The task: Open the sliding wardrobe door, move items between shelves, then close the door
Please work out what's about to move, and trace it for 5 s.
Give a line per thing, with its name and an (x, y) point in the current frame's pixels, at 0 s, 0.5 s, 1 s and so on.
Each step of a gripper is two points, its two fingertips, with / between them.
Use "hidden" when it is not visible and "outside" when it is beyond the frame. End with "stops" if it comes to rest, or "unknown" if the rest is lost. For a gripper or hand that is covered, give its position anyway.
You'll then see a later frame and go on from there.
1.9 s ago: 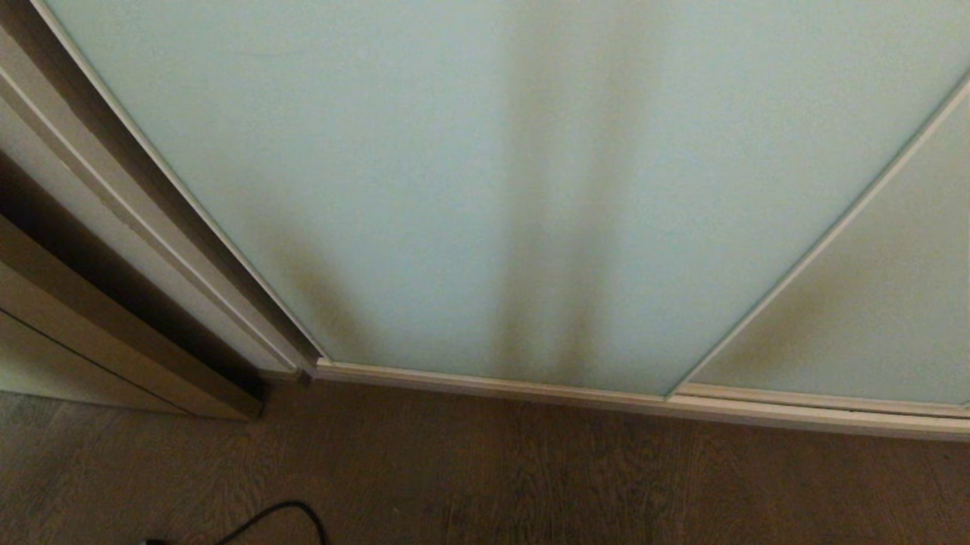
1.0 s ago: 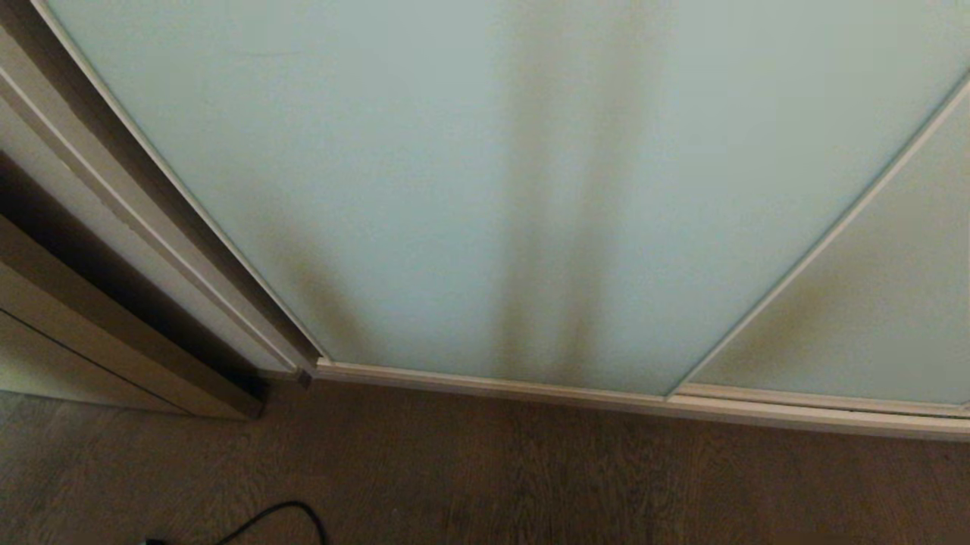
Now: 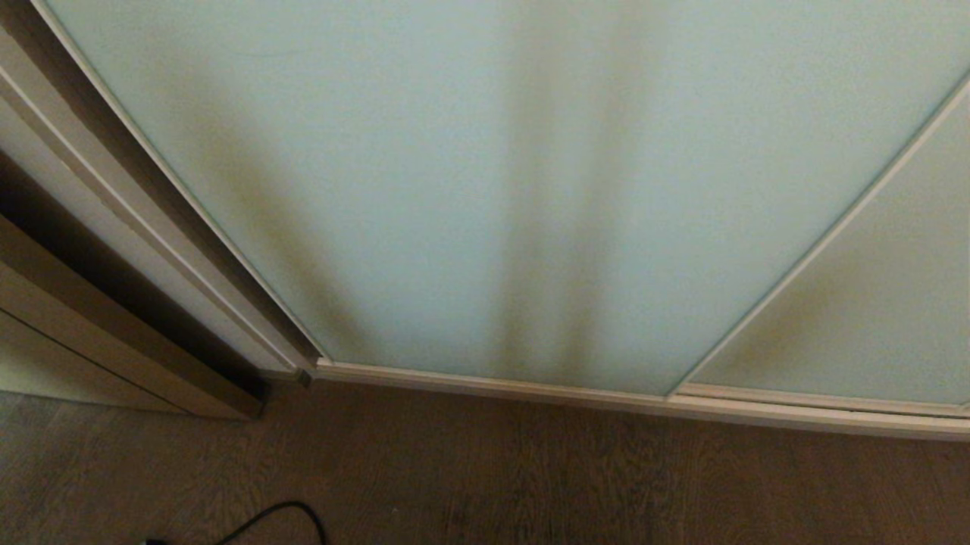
frosted glass sliding door: (500, 170) (500, 170) (500, 170) (500, 170) (500, 170) (500, 170) (500, 170) (500, 170) (500, 170) (511, 171) (542, 174)
left gripper: outside outside outside outside outside outside outside (36, 5)/(42, 12) (60, 23)/(68, 34) (83, 34)/(94, 47) (135, 37)/(145, 52)

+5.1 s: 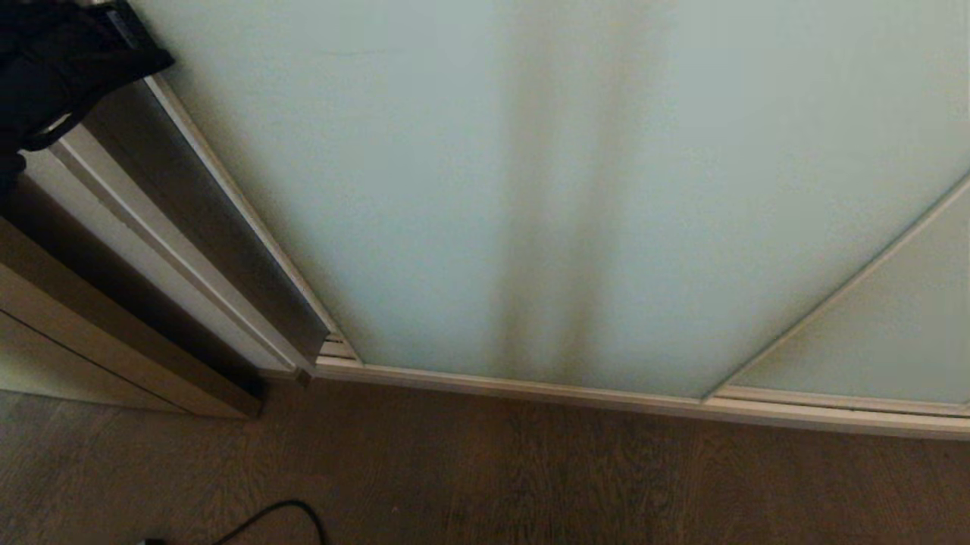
frosted glass sliding door: (552, 176) (598, 184) (664, 193) (736, 203) (794, 222) (838, 252) (864, 288) (879, 318) (887, 337) (891, 345) (892, 343)
left gripper: (150, 38)/(161, 53) (221, 50)/(233, 66) (311, 62)/(322, 77) (263, 61)/(271, 72) (120, 200)/(129, 207) outside outside outside outside outside outside

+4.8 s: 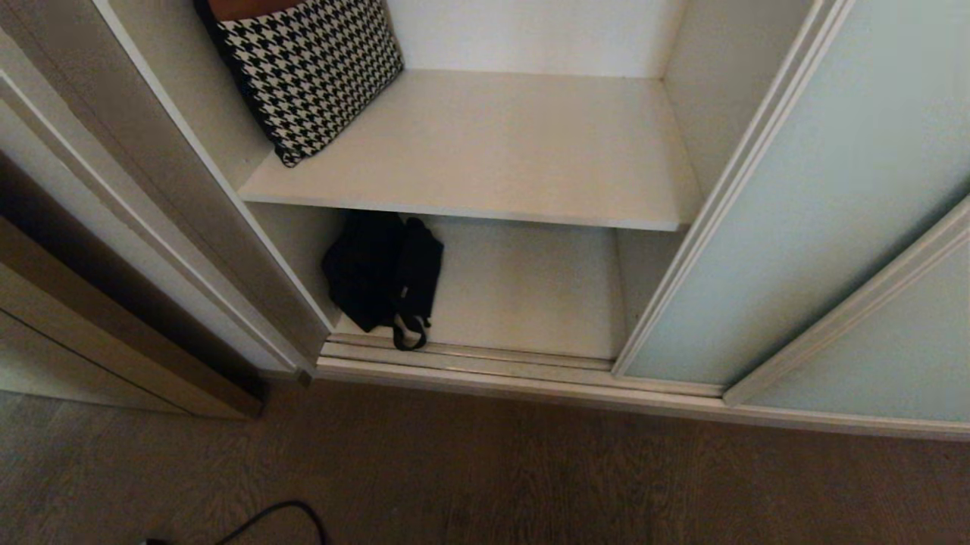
frosted glass sliding door: (891, 345) (893, 340) (896, 335) (899, 326) (902, 318) (905, 312) (907, 307) stops
black fabric bag: (382, 271) (374, 244) (363, 213) (347, 179) (331, 151) (317, 129) (303, 106) (327, 103) stops

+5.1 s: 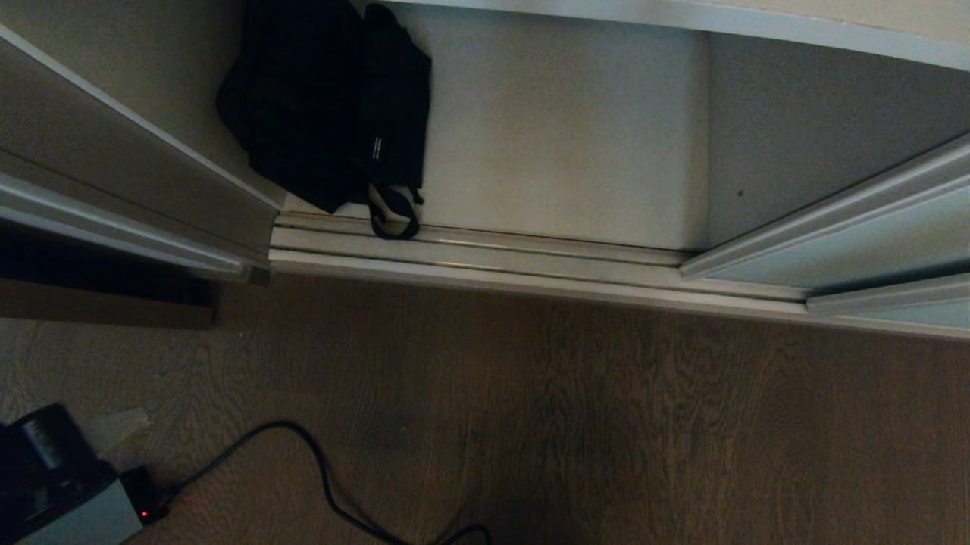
left gripper: (141, 410)/(149, 419) (257, 314)/(264, 321) (312, 226)/(320, 235) (321, 172)/(330, 178) (337, 155)/(345, 160) (345, 144)/(354, 148) (315, 139)/(347, 151) (285, 142)/(340, 164) (283, 138)/(339, 158) stops

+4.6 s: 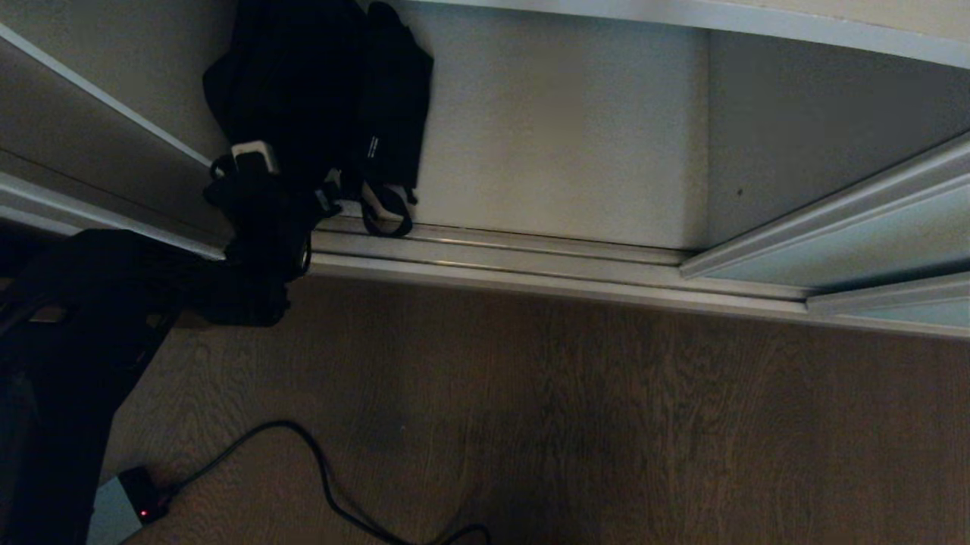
left gripper: (280, 148)/(338, 167) (280, 144)/(331, 156) (279, 140)/(324, 145) (284, 138)/(316, 139) (296, 133)/(306, 135) (286, 134)/(299, 136) (280, 128)/(324, 133) (274, 125)/(329, 131) (274, 132)/(329, 138) (274, 139)/(329, 145) (276, 148)/(331, 154)

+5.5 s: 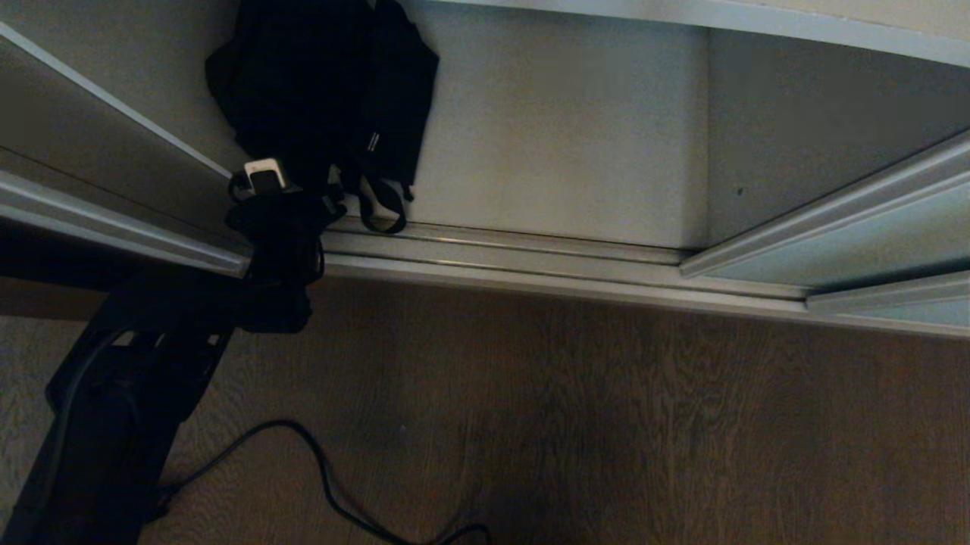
frosted glass sliding door: (914, 307) (914, 307) (914, 307) (914, 307) (914, 307) (913, 324) (911, 344) stops
black fabric bag: (324, 94) (324, 94) (324, 94) (324, 94) (324, 94) (324, 111) (324, 130) stops
left gripper: (280, 156)/(335, 165) (287, 146)/(343, 155) (288, 141)/(344, 150) (285, 139)/(341, 148) (285, 140)/(341, 150) (286, 143)/(338, 152) (289, 146)/(334, 155) (300, 151)/(325, 156) (308, 155)/(318, 158) stops

